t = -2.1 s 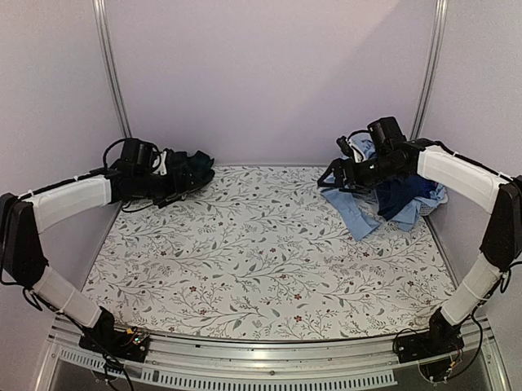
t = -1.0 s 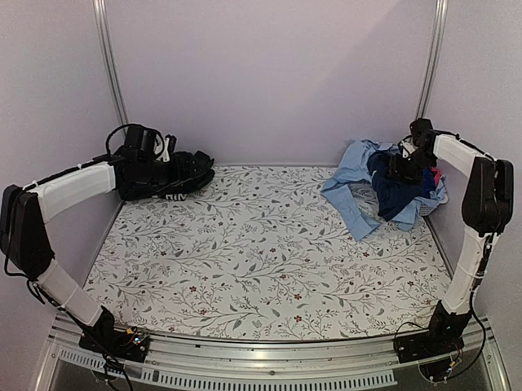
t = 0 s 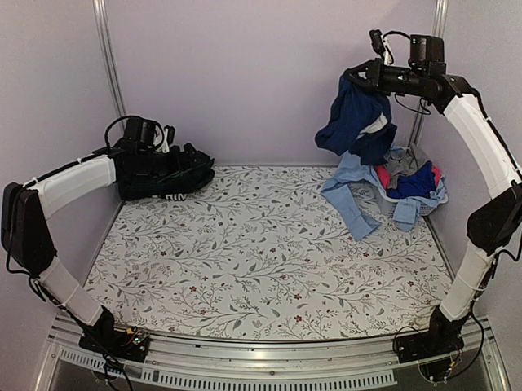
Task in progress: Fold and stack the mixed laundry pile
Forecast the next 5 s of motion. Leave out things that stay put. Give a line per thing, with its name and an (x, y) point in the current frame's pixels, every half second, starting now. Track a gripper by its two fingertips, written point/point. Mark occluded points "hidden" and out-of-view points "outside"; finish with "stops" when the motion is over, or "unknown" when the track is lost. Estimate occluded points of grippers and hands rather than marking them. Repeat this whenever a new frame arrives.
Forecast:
navy Mickey Mouse T-shirt: (357, 122) (243, 190) (259, 276) (259, 277) (259, 277) (260, 259) (261, 234) (254, 242) (251, 249) stops
robot's left gripper: (181, 173)/(204, 160) (172, 173)/(194, 160) (176, 201)/(200, 194) (194, 280)/(215, 281) (206, 284)/(220, 285) (212, 239)/(212, 239) (199, 203)/(201, 204) (180, 230)/(200, 232) (191, 253)/(206, 254) (195, 269)/(205, 271) (194, 265)/(195, 265)
robot's right gripper: (343, 75)/(343, 75) (307, 112)/(309, 115) (313, 198)/(329, 200) (297, 223)/(317, 221) (302, 226)/(323, 223) (310, 198)/(310, 199) (334, 142)/(334, 142) (327, 178)/(343, 184) (297, 220)/(313, 219) (308, 249)/(324, 244) (315, 231)/(315, 231)

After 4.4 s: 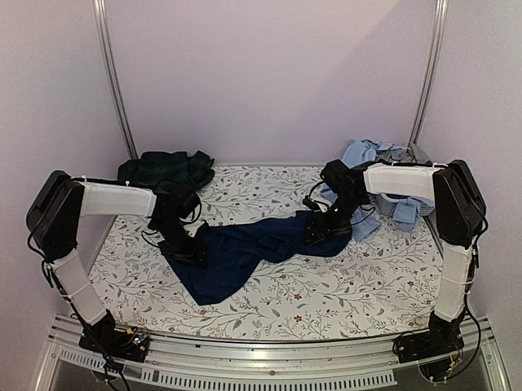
navy Mickey Mouse T-shirt: (251, 249) (251, 249) (251, 249) (251, 249) (251, 249) (257, 219) (255, 213) (262, 197) (261, 233) stops
robot's left gripper: (191, 265)/(206, 267) (196, 266)/(198, 267) (191, 262)/(191, 262) (192, 256)/(192, 256) (191, 256)/(191, 256) (201, 268)/(201, 268) (194, 251)/(194, 251) (171, 191)/(171, 191) (177, 211)/(177, 211) (176, 216)/(176, 216) (176, 216)/(177, 216)
robot's right gripper: (305, 244)/(324, 240) (317, 244)/(317, 244) (299, 203)/(312, 201) (263, 232)/(279, 222) (269, 238)/(270, 237) (307, 124)/(308, 124) (313, 162)/(314, 162) (308, 122)/(308, 122) (291, 184)/(303, 185) (296, 278)/(306, 269) (289, 287)/(301, 278)

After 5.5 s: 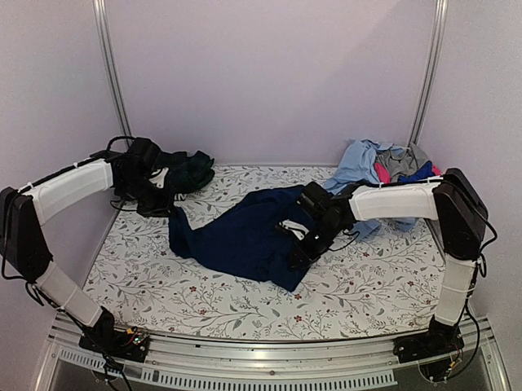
navy Mickey Mouse T-shirt: (260, 235) (265, 214) (269, 194) (275, 179) (257, 84) (253, 166) (256, 214) (257, 247) (256, 253) stops
robot's left gripper: (176, 215)/(176, 215) (172, 158)/(172, 158) (137, 65)/(137, 65) (169, 103)/(169, 103) (154, 47)/(154, 47) (164, 175)/(164, 175) (176, 257)/(176, 257) (152, 278)/(166, 271) (161, 239)/(179, 230) (167, 216)/(186, 208) (170, 207)/(189, 201)
robot's right gripper: (290, 270)/(290, 270) (335, 121)/(336, 121) (372, 39)/(372, 39) (383, 53)/(383, 53) (381, 9)/(381, 9) (345, 148)/(346, 148) (354, 243)/(354, 243) (344, 277)/(355, 274) (348, 182)/(366, 186) (345, 196)/(363, 196) (342, 174)/(343, 174)

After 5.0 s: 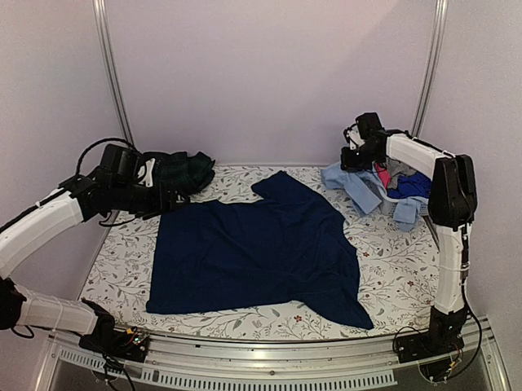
navy Mickey Mouse T-shirt: (256, 253) (256, 253) (256, 253) (256, 253) (257, 251) (269, 244) (277, 240) (277, 240) (273, 242) stops
light blue shirt: (374, 181) (403, 175) (409, 174) stops
robot's left gripper: (171, 207)/(190, 201) (173, 205)/(193, 199) (164, 209)/(189, 197) (169, 213)/(192, 200) (168, 208)/(191, 194) (165, 209)/(188, 195) (181, 213)/(204, 204) (179, 267)/(205, 257) (164, 273)/(190, 260) (178, 232)/(205, 226) (307, 237)/(316, 247)
robot's right gripper: (344, 166)/(345, 166) (438, 112)/(460, 124) (352, 133)/(371, 136) (295, 176)/(305, 177) (289, 190)/(298, 193) (317, 179)/(326, 185) (325, 173)/(336, 181) (333, 205)/(345, 212) (345, 241)/(359, 247) (349, 223)/(363, 229) (355, 231)/(366, 237)

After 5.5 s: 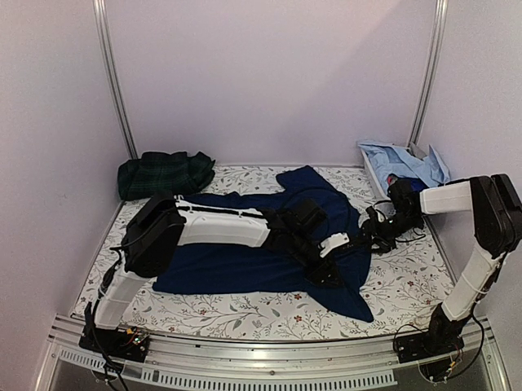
robot's left gripper: (338, 276)/(341, 285) (338, 277)/(341, 288) (340, 279)/(341, 286) (327, 290)/(327, 291) (305, 333)/(305, 333) (285, 293)/(291, 312) (197, 252)/(221, 248) (171, 283)/(191, 275) (154, 290)/(173, 274) (147, 298)/(164, 284) (147, 299)/(162, 286)
robot's right gripper: (352, 243)/(364, 250) (352, 245)/(363, 252) (352, 246)/(363, 252) (352, 246)/(363, 252) (353, 245)/(364, 252) (360, 234)/(372, 241) (350, 262)/(361, 268) (352, 275)/(363, 282) (355, 286)/(370, 295) (348, 334)/(364, 337) (349, 337)/(354, 338)

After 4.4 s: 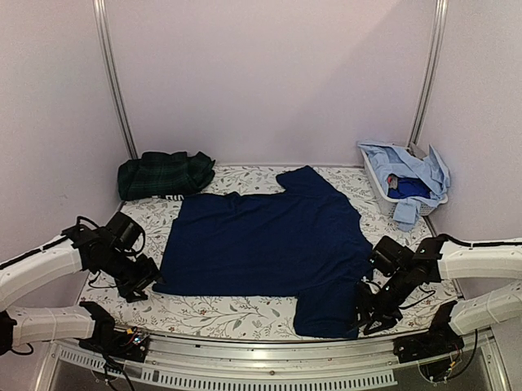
navy Mickey Mouse T-shirt: (270, 247) (270, 247) (270, 247) (278, 205) (286, 162) (287, 124) (299, 141) (300, 123) (289, 116) (281, 170) (281, 198)
robot's left gripper: (148, 297)/(166, 283) (147, 298)/(162, 285) (145, 299)/(161, 287) (158, 291)/(160, 290) (170, 164)/(170, 164) (155, 21)/(155, 21) (162, 13)/(162, 13) (195, 52)/(195, 52) (175, 46)/(175, 46) (198, 179)/(198, 179) (203, 212)/(203, 212)
robot's right gripper: (348, 329)/(364, 333) (347, 336)/(357, 338) (348, 326)/(348, 326) (348, 315)/(348, 315) (371, 144)/(371, 144) (403, 4)/(403, 4) outside (411, 26)/(411, 26) (416, 20)/(416, 20) (383, 152)/(383, 152) (390, 199)/(390, 199)

